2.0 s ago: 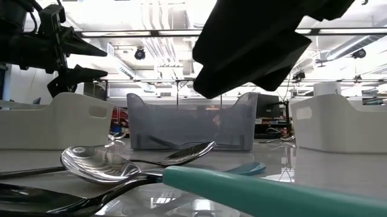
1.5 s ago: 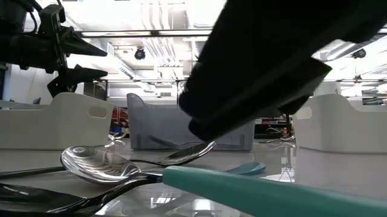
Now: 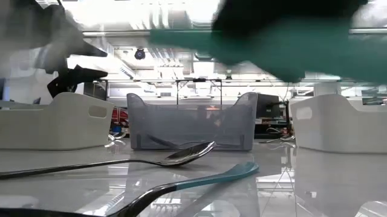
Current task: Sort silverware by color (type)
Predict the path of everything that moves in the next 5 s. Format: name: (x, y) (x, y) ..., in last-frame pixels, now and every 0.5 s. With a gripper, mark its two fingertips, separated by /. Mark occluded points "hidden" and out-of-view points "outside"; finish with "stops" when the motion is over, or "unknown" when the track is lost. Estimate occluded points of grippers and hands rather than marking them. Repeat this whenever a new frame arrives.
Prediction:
green-handled spoon: (209, 45) (268, 58) (328, 71) hidden hidden hidden hidden hidden hidden hidden hidden
silver spoon: (109, 162) (109, 162) (109, 162) (109, 162) (109, 162) (109, 162) (109, 162) (108, 162) (117, 138) (153, 80) (187, 84)
robot's right gripper: outside (291, 21)/(291, 22) (350, 65)/(349, 65) (367, 82)/(367, 84) (329, 40)/(328, 48) (231, 67)/(226, 74) (142, 119)/(143, 119) (130, 163)/(131, 160) (135, 159)/(135, 159) (155, 37)/(155, 37) (202, 103)/(202, 103)

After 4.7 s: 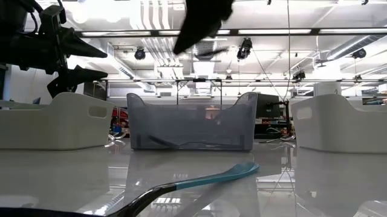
silver spoon: (172, 52) (198, 106) (204, 143) stops
robot's right gripper: (177, 49)/(177, 49) (210, 113)/(210, 113) (213, 97)/(213, 99) (334, 22)/(327, 29) outside outside outside outside outside outside (340, 66)/(339, 65)

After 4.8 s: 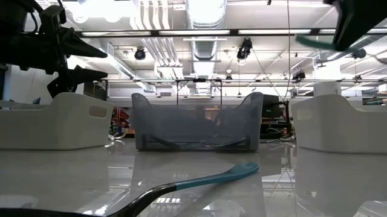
green-handled utensil: (352, 51) (346, 101) (342, 124) (342, 128) stops
robot's right gripper: (341, 47)/(339, 47) (351, 84)/(347, 81) outside/(382, 54) outside outside outside outside outside outside (356, 4)/(356, 4) (263, 33)/(263, 33)

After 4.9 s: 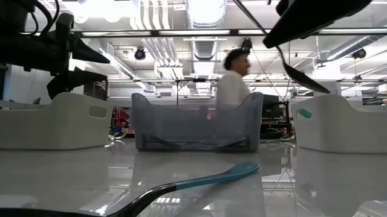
blue-handled spoon: (276, 45) (272, 44) (271, 44) (270, 43) (270, 43) (270, 43) (237, 46) (204, 49) (189, 55) (178, 55) (170, 49)
robot's left gripper: (106, 77)/(109, 63) (108, 78)/(110, 63) (109, 85)/(112, 70) (112, 72)/(113, 54) (111, 45)/(105, 23) (113, 57)/(108, 35) (139, 32)/(136, 10) (161, 37)/(166, 23) (169, 39)/(177, 26) (176, 30)/(178, 27) (177, 26)/(177, 26)
robot's right gripper: (268, 33)/(268, 33) (261, 34)/(261, 34) (261, 34)/(261, 34) (259, 31)/(259, 31) (259, 31)/(259, 31) (259, 31)/(259, 31) (217, 22)/(217, 22) (203, 51)/(203, 51) (186, 60)/(186, 60) (181, 57)/(181, 57) (180, 57)/(181, 58)

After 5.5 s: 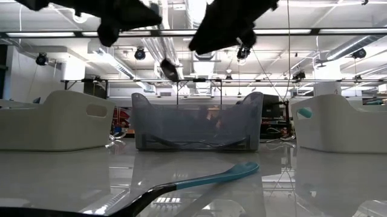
blue-handled spoon: (162, 43) (95, 66) (52, 85) hidden hidden hidden hidden hidden hidden hidden hidden
blue-handled spoon: hidden hidden hidden hidden hidden hidden hidden (309, 43) (215, 18) (187, 18) (180, 14)
robot's left gripper: (159, 22)/(159, 22) (102, 42)/(102, 42) (73, 76)/(73, 76) (67, 84)/(67, 85) (87, 75)/(86, 75) (107, 52)/(107, 49) (123, 39)/(123, 33) outside outside outside outside
robot's right gripper: (191, 47)/(196, 51) (294, 37)/(293, 47) outside outside outside outside outside (285, 24)/(285, 24) (207, 19)/(207, 19) (180, 20)/(180, 20) (179, 16)/(179, 16)

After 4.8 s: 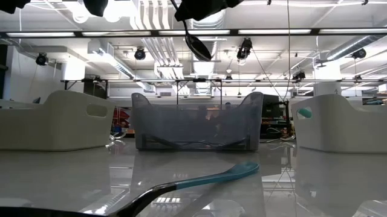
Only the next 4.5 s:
blue-handled spoon: (181, 14) (176, 15) (149, 22) (121, 21) (127, 21) (134, 32) (103, 57) (53, 79) hidden hidden
robot's left gripper: outside outside outside outside (132, 2)/(132, 2) (150, 33)/(150, 33) (122, 40)/(122, 40) (85, 77)/(85, 77) (79, 78)/(79, 77) (83, 57)/(79, 50)
robot's right gripper: (180, 16)/(180, 16) (177, 15)/(178, 14) (215, 24)/(219, 27) (239, 54)/(240, 59) (234, 58)/(236, 62) (234, 58)/(236, 62) (234, 58)/(236, 62) (240, 69)/(241, 73) (252, 110)/(251, 111) (255, 89)/(241, 96)

